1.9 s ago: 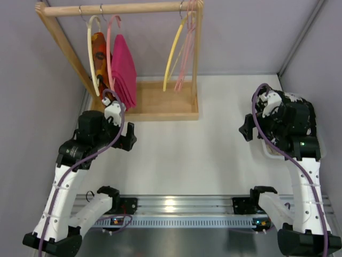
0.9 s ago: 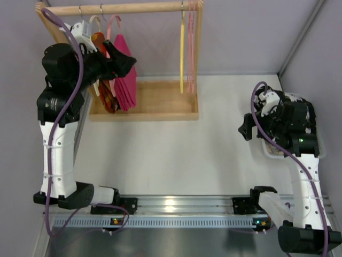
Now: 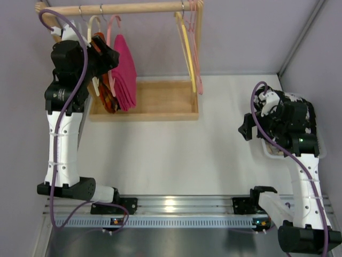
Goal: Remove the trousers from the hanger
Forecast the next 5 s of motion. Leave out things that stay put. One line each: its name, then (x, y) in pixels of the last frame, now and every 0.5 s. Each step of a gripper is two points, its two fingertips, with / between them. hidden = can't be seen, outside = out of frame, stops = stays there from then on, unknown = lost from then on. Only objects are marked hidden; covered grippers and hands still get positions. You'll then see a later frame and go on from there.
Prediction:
magenta trousers: (124, 73) (128, 75) (127, 74) (126, 75) (128, 75) (128, 75) (139, 72) (140, 79) (139, 88) (140, 102) (140, 107)
pink hanger with metal hook: (112, 52) (120, 52) (119, 52) (116, 53) (118, 53) (118, 50) (126, 50) (134, 59) (130, 69) (130, 77) (131, 81)
robot's left gripper: (101, 60)/(117, 55) (125, 63)/(135, 60) (133, 61)/(138, 57) (125, 53)/(128, 49) (130, 51)/(130, 50) (131, 45)/(131, 44) (142, 42)/(142, 42) (149, 61)/(149, 61) (146, 73)/(146, 72) stops
robot's right gripper: (239, 129)/(257, 123) (239, 129)/(257, 123) (239, 129)/(257, 123) (239, 129)/(257, 123) (239, 129)/(256, 123) (238, 130)/(255, 123) (237, 128)/(254, 121) (236, 119)/(253, 109) (201, 119)/(216, 103) (160, 118)/(170, 105) (146, 118)/(155, 107)

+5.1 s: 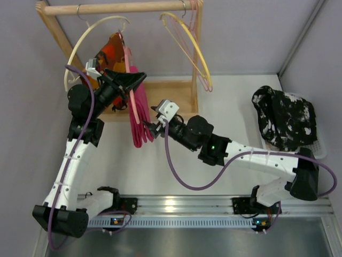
magenta trousers: (140, 108) (142, 106) (141, 105) (144, 104) (149, 104) (153, 104) (157, 105) (162, 96) (178, 75) (225, 62) (302, 89)
pink hanger with metal hook: (131, 81) (131, 81) (130, 81) (132, 81) (132, 82) (134, 86) (135, 91) (136, 99) (136, 109) (137, 114) (137, 114)
robot's left gripper: (145, 74)/(144, 74) (145, 74)/(145, 73) (144, 74)/(144, 73) (144, 73)/(144, 73) (144, 75)/(144, 74) (147, 87)/(147, 86) (147, 93)/(147, 92) (149, 98)/(149, 98) (150, 106)/(150, 106) (151, 111)/(151, 111) (151, 111)/(151, 111)
robot's right gripper: (142, 120)/(150, 109) (137, 112)/(141, 107) (139, 108)/(142, 105) (143, 101)/(143, 101) (149, 99)/(149, 99) (152, 92)/(152, 92) (155, 84)/(156, 84) (160, 75)/(160, 75) (175, 40)/(175, 40) (244, 3)/(244, 3) (338, 46)/(338, 46)

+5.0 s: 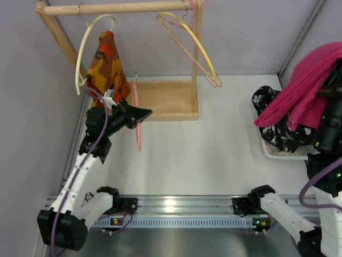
magenta trousers: (307, 91) (307, 118) (310, 143) (301, 129) (292, 111) (282, 115) stops
pink hanger with metal hook: (137, 114) (137, 114) (137, 114) (137, 114) (138, 115) (139, 113) (141, 100) (143, 69) (155, 46) (165, 43) (167, 44)
robot's left gripper: (151, 112)/(151, 111) (151, 112)/(151, 111) (151, 111)/(151, 111) (151, 112)/(151, 112) (151, 112)/(151, 112) (153, 115)/(153, 115) (156, 110)/(156, 110) (160, 79)/(161, 79) (172, 57)/(172, 57) (180, 52)/(181, 51) (181, 50)/(182, 50)
robot's right gripper: outside outside outside (324, 102)/(324, 102) (305, 84)/(306, 84) (283, 89)/(289, 89) (278, 91)/(301, 93) (289, 79)/(317, 83) (288, 75)/(315, 81) (286, 78)/(312, 83) (285, 78)/(311, 84)

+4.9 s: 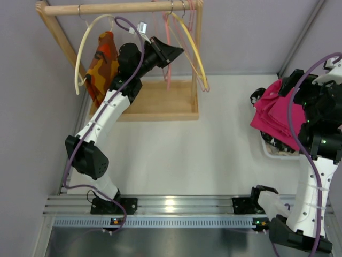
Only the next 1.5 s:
pink hanger with metal hook: (167, 42) (170, 48) (167, 51) (162, 50)
robot's left gripper: (181, 50)/(182, 50) (175, 56)/(182, 54) (155, 64)/(169, 62) (134, 94)/(150, 95)
robot's right gripper: (285, 79)/(311, 84) (284, 80)/(309, 86) (282, 83)/(307, 89) (269, 94)/(293, 94)

